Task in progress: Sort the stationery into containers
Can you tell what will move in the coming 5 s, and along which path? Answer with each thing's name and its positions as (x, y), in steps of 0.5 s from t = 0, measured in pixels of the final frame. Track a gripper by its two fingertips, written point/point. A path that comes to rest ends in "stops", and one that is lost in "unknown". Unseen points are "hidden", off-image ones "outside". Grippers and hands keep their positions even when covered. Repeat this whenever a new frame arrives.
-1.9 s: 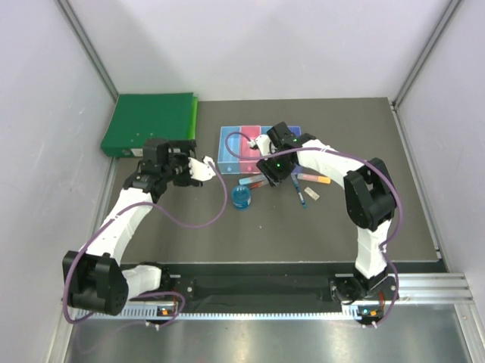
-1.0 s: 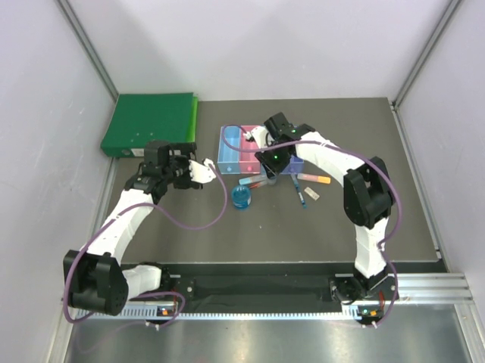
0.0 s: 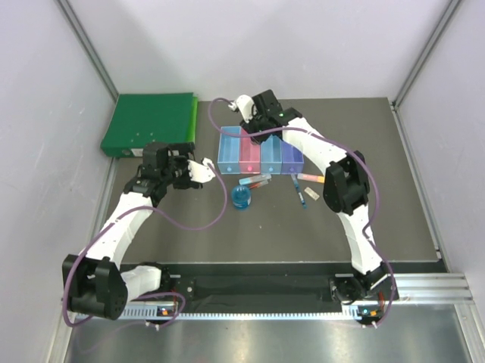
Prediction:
robot's left gripper: (185, 147)/(191, 172) (185, 147)/(191, 173) (186, 147)/(191, 173) (186, 147)/(191, 172) (186, 147)/(191, 172) (186, 147)/(191, 172) (187, 147)/(192, 172) (194, 150)/(199, 176) (225, 170)/(218, 194) (241, 183)/(229, 205) (248, 184)/(236, 204)
robot's right gripper: (254, 138)/(257, 134) (251, 135)/(254, 131) (251, 137)/(254, 132) (251, 139)/(255, 135) (251, 140)/(254, 136) (249, 143)/(255, 136) (248, 143)/(256, 132) (251, 124)/(266, 108) (285, 116)/(305, 101) (326, 111)/(349, 99) (326, 110)/(350, 97)

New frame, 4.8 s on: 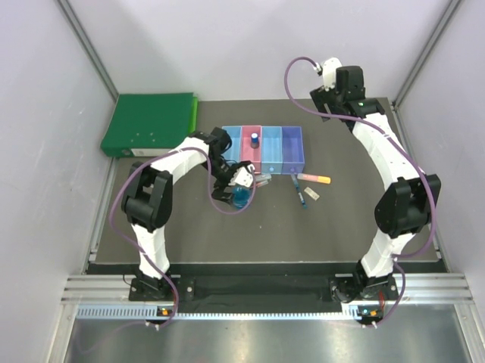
blue jar with white label: (241, 197) (241, 197) (241, 194) (240, 180) (239, 166) (248, 145) (256, 132) (259, 132) (262, 134) (265, 137) (266, 138)
robot's left gripper: (245, 184)/(233, 205) (249, 189)/(239, 206) (248, 189)/(238, 203) (249, 168)/(243, 185) (244, 156)/(243, 175) (243, 121)/(248, 141) (253, 122)/(258, 142) (259, 121)/(265, 142) (259, 126)/(266, 147) (261, 131)/(267, 151) (265, 129)/(272, 148)
robot's right gripper: (326, 109)/(350, 97) (326, 110)/(350, 97) (325, 111)/(348, 99) (313, 129)/(334, 119) (297, 127)/(309, 120) (291, 120)/(288, 124) (288, 116)/(283, 121) (262, 126)/(257, 133) (272, 118)/(267, 127) (272, 112)/(267, 123) (266, 121)/(261, 134)

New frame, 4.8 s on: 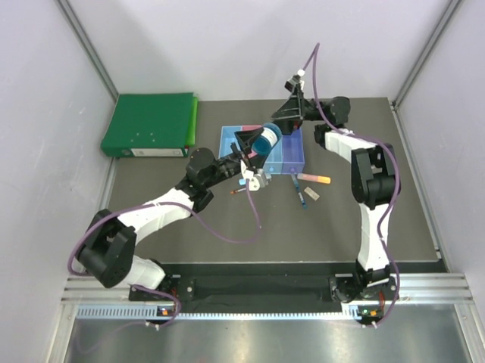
blue jar with white label: (267, 139) (264, 136) (261, 134) stops
robot's left gripper: (265, 130)/(271, 149) (266, 128)/(272, 147) (259, 127)/(265, 144) (258, 124)/(265, 141) stops

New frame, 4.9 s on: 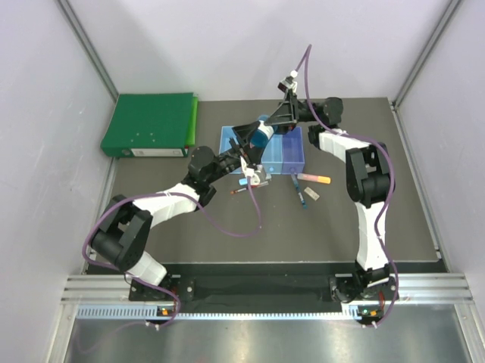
blue jar with white label: (263, 132) (264, 131) (265, 130) (270, 124) (274, 119) (274, 119) (274, 125) (275, 131) (278, 120) (276, 110) (272, 97)
robot's left gripper: (260, 123)/(267, 140) (261, 123)/(267, 140) (261, 122)/(268, 137) (265, 123)/(271, 134) (272, 116)/(277, 124) (273, 117)/(277, 124) (263, 112)/(267, 123) (256, 126)/(258, 140) (254, 122)/(257, 136) stops
robot's right gripper: (263, 124)/(259, 130) (265, 123)/(261, 130) (266, 121)/(262, 127) (269, 116)/(265, 122) (273, 106)/(269, 113) (273, 106)/(269, 113) (271, 117)/(268, 124) (273, 121)/(269, 125) (274, 113)/(270, 113) (274, 102)/(270, 96) (267, 87)/(267, 80)

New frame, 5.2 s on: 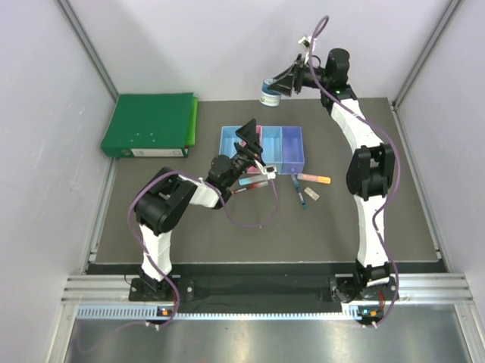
blue jar with white label: (271, 92) (289, 113) (298, 132) (292, 126) (289, 123) (289, 127) (290, 133) (291, 135) (290, 136) (291, 141) (291, 141)
robot's left gripper: (256, 120)/(259, 134) (253, 118)/(257, 131) (250, 116)/(254, 130) (248, 113)/(253, 125) (245, 110)/(250, 123) (244, 110)/(249, 123) (245, 110)/(249, 122) (245, 110)/(249, 122) (244, 110)/(249, 122) (244, 109)/(248, 122) (238, 107)/(244, 121)
robot's right gripper: (268, 86)/(271, 81) (289, 109)/(299, 101) (288, 130)/(298, 120) (281, 120)/(293, 111) (279, 119)/(292, 111) (280, 121)/(293, 114) (282, 127)/(295, 121) (282, 129)/(295, 123) (281, 129)/(294, 123) (277, 132)/(295, 123) (274, 125)/(292, 113)

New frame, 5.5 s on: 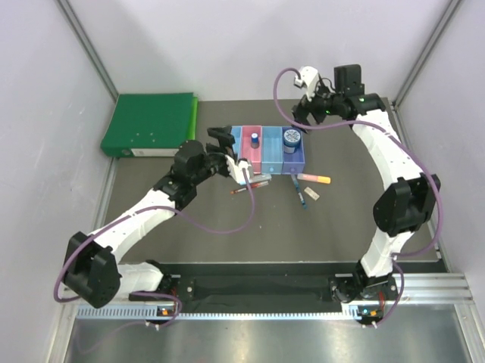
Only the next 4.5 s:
small beige eraser: (311, 194) (311, 194) (311, 194) (311, 194) (311, 194) (312, 188) (313, 178) (311, 164) (303, 160) (295, 157)
robot's left gripper: (232, 127)/(237, 153) (230, 152)/(232, 178) (226, 140)/(230, 166) (224, 138)/(228, 163) (224, 138)/(228, 162) (222, 136)/(226, 161) stops
robot's right gripper: (292, 125)/(305, 104) (309, 178)/(318, 158) (310, 190)/(318, 173) (311, 193)/(318, 181) (308, 199)/(313, 190) (307, 193)/(309, 190) (309, 191)/(311, 188) (307, 157)/(309, 153) (296, 151)/(298, 148) (289, 154)/(291, 151)

